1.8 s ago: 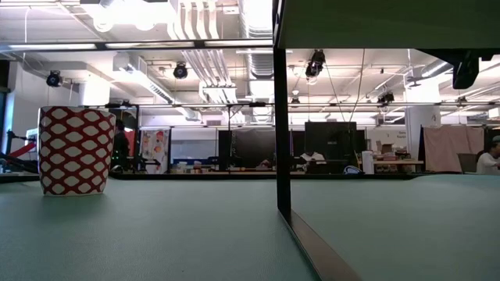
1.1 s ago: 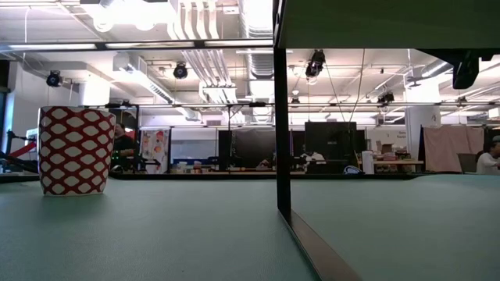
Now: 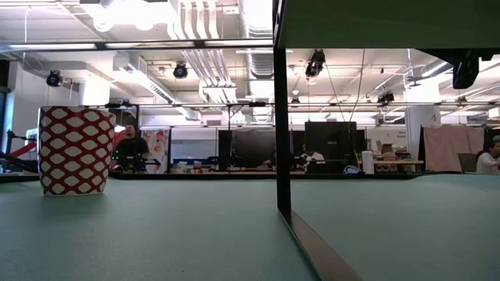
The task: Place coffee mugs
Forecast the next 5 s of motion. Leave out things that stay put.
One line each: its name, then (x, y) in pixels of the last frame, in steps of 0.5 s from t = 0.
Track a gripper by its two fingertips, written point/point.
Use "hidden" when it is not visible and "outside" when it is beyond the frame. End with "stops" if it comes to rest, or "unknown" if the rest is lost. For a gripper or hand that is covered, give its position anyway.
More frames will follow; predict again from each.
red and white patterned mug: (76, 150) (76, 150) (76, 150) (76, 150) (76, 150) (94, 148) (136, 151) (118, 157) (123, 159) (134, 160) (120, 162)
robot's left gripper: outside outside outside (92, 74)/(92, 68) (99, 113)/(102, 107) (119, 132)/(122, 130) (141, 114)/(141, 114) (149, 97)/(149, 96) (138, 97)/(138, 95) (130, 121)/(131, 121) (141, 133)/(143, 142)

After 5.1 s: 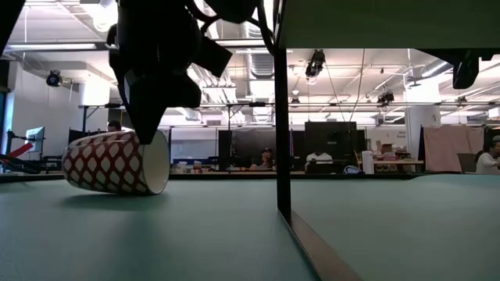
red and white patterned mug: (117, 162) (94, 163) (89, 163) (89, 163) (89, 163) (89, 163) (87, 162) (86, 159) (86, 152) (144, 149) (216, 146)
robot's left gripper: (142, 133)/(145, 142) (107, 138)/(111, 148) (117, 111)/(119, 117) (139, 80)/(129, 78) (125, 102)/(112, 94) (133, 129)/(120, 122) (129, 140)/(116, 131) (106, 136)/(95, 124) (101, 119)/(100, 118) (151, 117)/(151, 117) (194, 122)/(193, 122)

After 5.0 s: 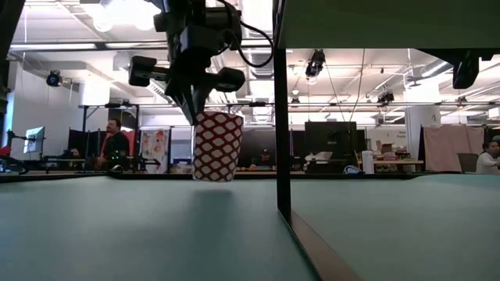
red and white patterned mug: (216, 146) (215, 150) (213, 154) (213, 155) (213, 155) (213, 155) (213, 155) (214, 142) (230, 110) (245, 76) hidden
robot's left gripper: (194, 122)/(193, 122) (191, 124)/(190, 124) (190, 132)/(187, 132) (193, 125)/(187, 125) (205, 100)/(199, 98) (215, 124)/(216, 120) (210, 147)/(211, 144) (208, 145)/(208, 145) (233, 107)/(233, 107) (247, 73)/(247, 73) (275, 5)/(275, 5)

